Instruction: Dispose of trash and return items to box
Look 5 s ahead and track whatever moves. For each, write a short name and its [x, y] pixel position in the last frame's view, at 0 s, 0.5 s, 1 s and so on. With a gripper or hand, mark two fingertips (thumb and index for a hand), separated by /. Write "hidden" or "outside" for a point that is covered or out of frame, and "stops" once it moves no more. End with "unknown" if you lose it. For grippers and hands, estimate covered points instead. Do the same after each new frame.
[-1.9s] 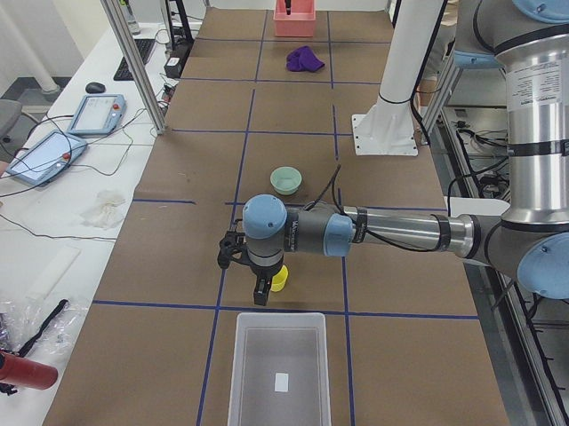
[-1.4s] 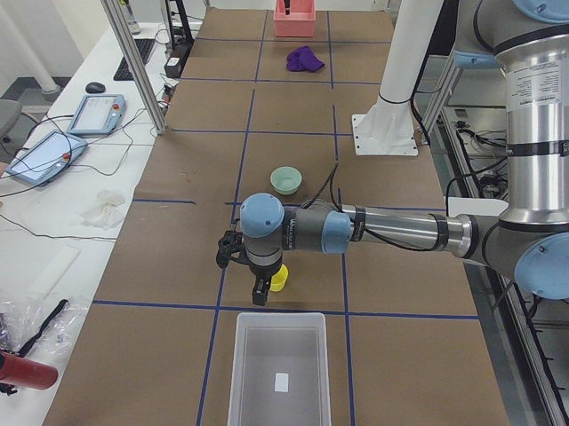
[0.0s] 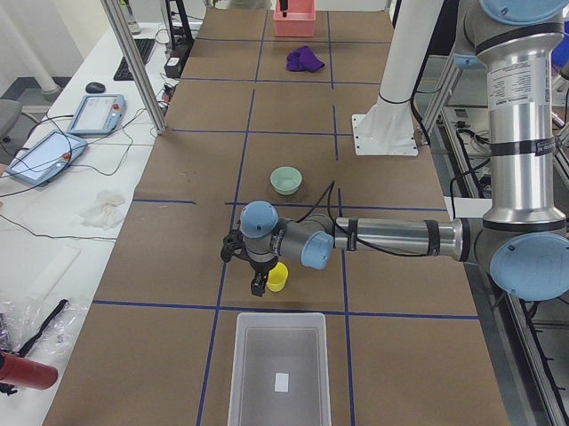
yellow cup: [276, 277] [276, 277] [276, 278] [274, 281] [268, 298] [262, 315] [268, 329] [278, 342] [280, 347] stops
hand on the right: outside outside outside outside outside [73, 8]/[77, 10] [81, 12]/[86, 14] [92, 17]/[98, 20] [95, 19]/[100, 21] stops
robot's left gripper: [261, 291]/[270, 264] [265, 300]/[274, 274] [270, 300]/[280, 275] [275, 292]/[280, 281] [264, 265]/[264, 264] [247, 303]/[248, 302] [266, 368]/[267, 367] [274, 360]/[274, 358] [279, 358]/[280, 357] [265, 353]/[273, 334] [242, 310]/[255, 286]
robot's right gripper: [285, 18]/[282, 12] [285, 20]/[283, 14] [286, 21]/[284, 16] [286, 21]/[284, 16] [286, 21]/[284, 16] [285, 21]/[283, 16] [285, 21]/[283, 16] [286, 23]/[284, 18] [287, 26]/[284, 21] [287, 32]/[286, 27] [287, 34]/[286, 29]

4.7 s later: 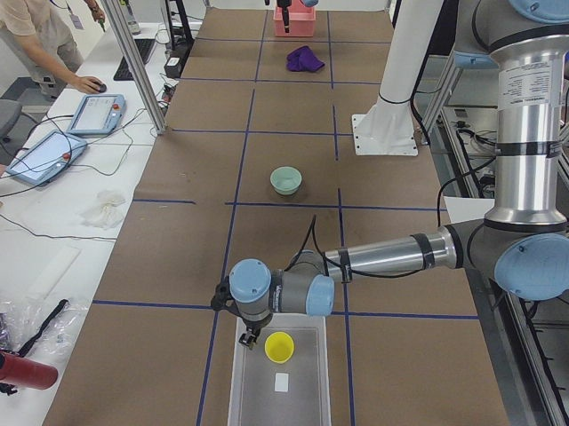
purple cloth: [304, 59] [304, 59] [304, 59] [301, 54] [293, 42] [286, 31] [287, 16] [288, 1] [294, 10] stops
robot's left gripper: [254, 339]/[266, 315] [235, 284]/[246, 258] [229, 256]/[238, 229] [229, 250]/[238, 223] [232, 239]/[239, 214] [244, 209]/[248, 186] [253, 188]/[254, 168] [257, 184]/[258, 163] [267, 184]/[266, 165] [284, 189]/[282, 172] [289, 196]/[287, 178]
robot's right gripper: [287, 34]/[287, 29] [288, 40]/[288, 34] [303, 52]/[303, 45] [305, 54]/[305, 48] [303, 47]/[303, 47] [292, 15]/[292, 15] outside outside outside outside outside

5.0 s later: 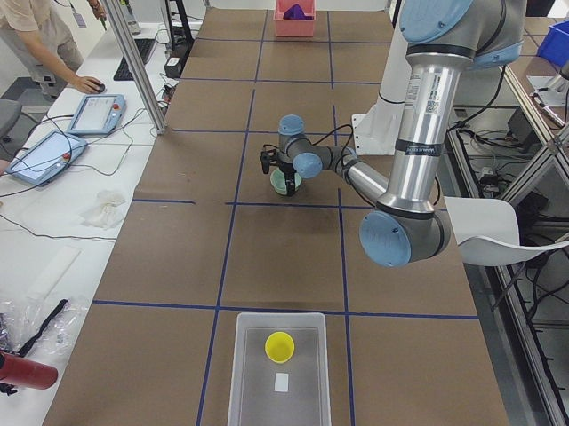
pale green bowl: [285, 180] [285, 180] [279, 211] [269, 264] [259, 317] [271, 370] [279, 406] [276, 414] stops
robot's left gripper: [289, 196]/[287, 179] [289, 198]/[288, 186] [282, 189]/[282, 188] [257, 217]/[258, 216] [242, 322]/[243, 321] [260, 406]/[260, 405] outside/[275, 422] [253, 422]/[265, 390] [225, 346]/[237, 311] [228, 276]/[239, 248] [237, 240]/[247, 214]
robot's right gripper: outside outside [287, 1]/outside [280, 9]/[281, 4] [277, 20]/[278, 16] [277, 24]/[278, 20] stops

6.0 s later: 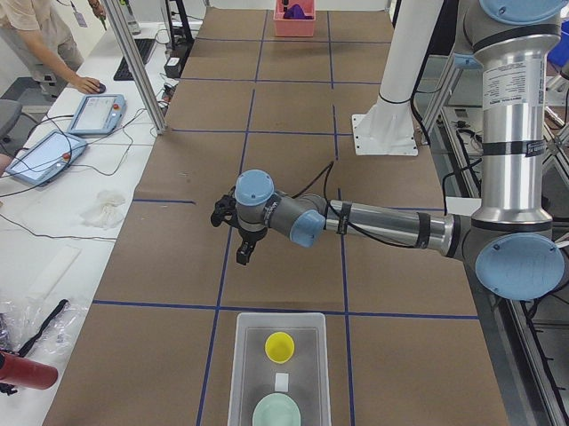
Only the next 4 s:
robot's left gripper: [246, 260]/[258, 235] [245, 268]/[260, 243] [248, 281]/[262, 254] [257, 283]/[270, 256] [249, 274]/[265, 249] [245, 273]/[260, 248] [251, 280]/[265, 253] [253, 287]/[266, 260] [254, 292]/[266, 263]

